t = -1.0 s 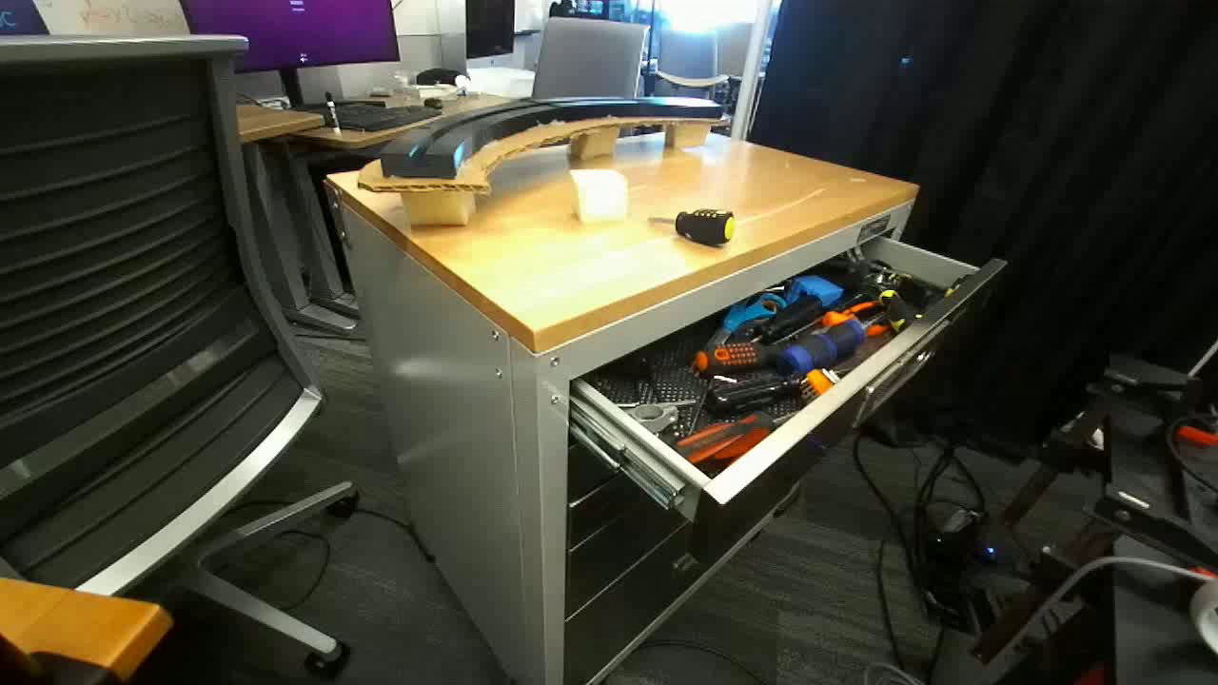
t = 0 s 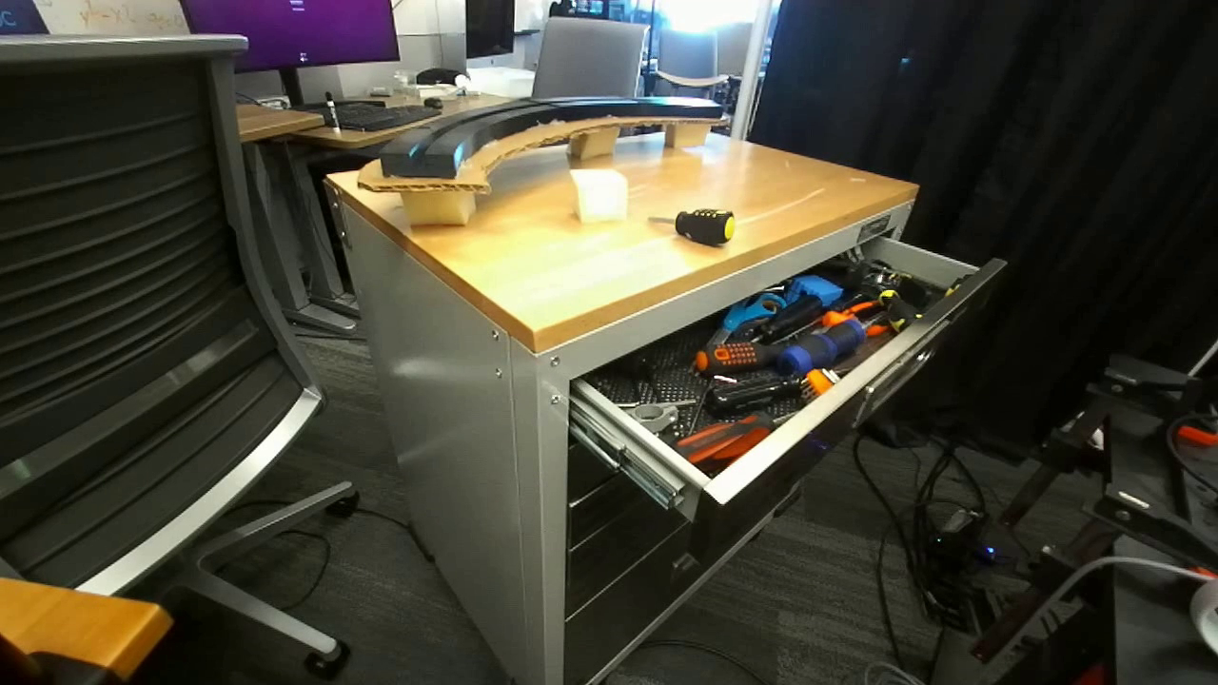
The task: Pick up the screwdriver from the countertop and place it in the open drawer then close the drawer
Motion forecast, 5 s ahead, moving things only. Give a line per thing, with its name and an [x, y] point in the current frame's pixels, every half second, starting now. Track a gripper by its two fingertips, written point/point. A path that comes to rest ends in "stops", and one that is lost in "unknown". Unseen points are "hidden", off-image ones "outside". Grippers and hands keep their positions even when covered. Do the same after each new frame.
black and yellow stubby screwdriver: [700, 226] [700, 226] [700, 226] [700, 226] [700, 226] [700, 226] [700, 226] [700, 225] [699, 222] [704, 230] [744, 257]
gripper: outside [991, 58]/[999, 71] [874, 153]/[884, 183] [810, 192]/[809, 231] [756, 201]/[754, 247] [759, 196]/[753, 244] [747, 201]/[735, 246] [720, 211]/[707, 252] [713, 201]/[701, 231] [703, 224]/[698, 239] [744, 249]/[751, 268]

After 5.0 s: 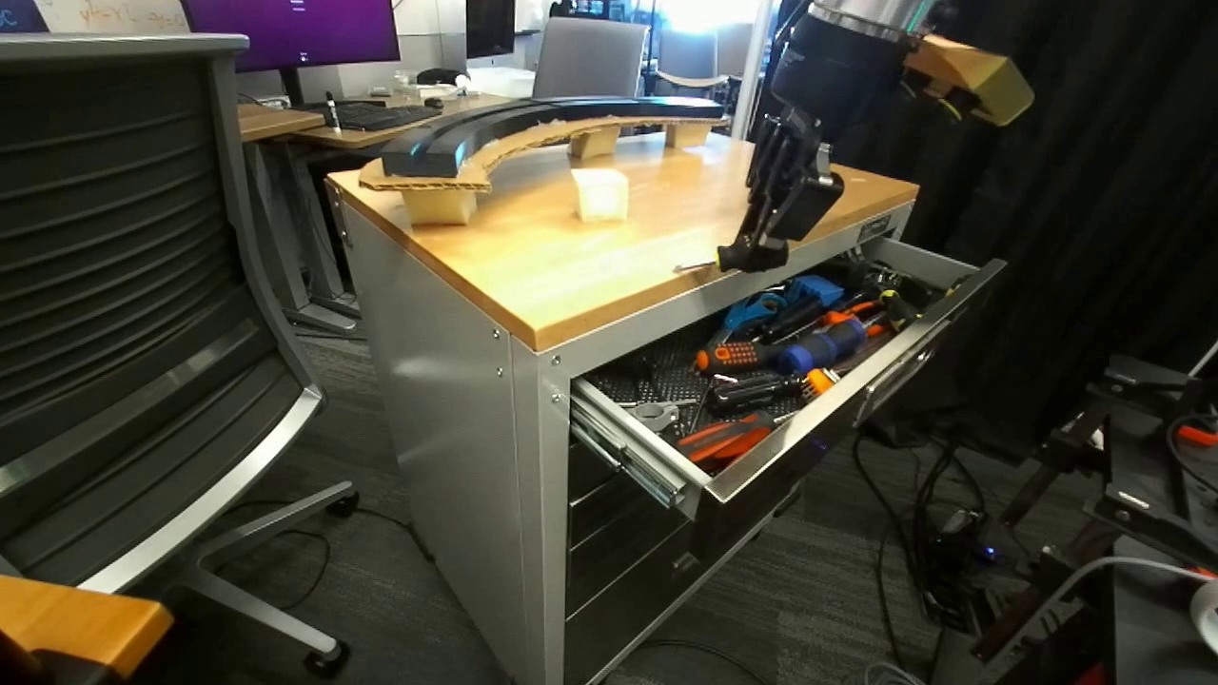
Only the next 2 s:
black and yellow stubby screwdriver: [744, 257] [729, 365] stops
gripper: [744, 249]/[751, 268] [782, 255]/[812, 306] [887, 333]/[916, 392] [908, 335]/[916, 395] [939, 329]/[921, 390]

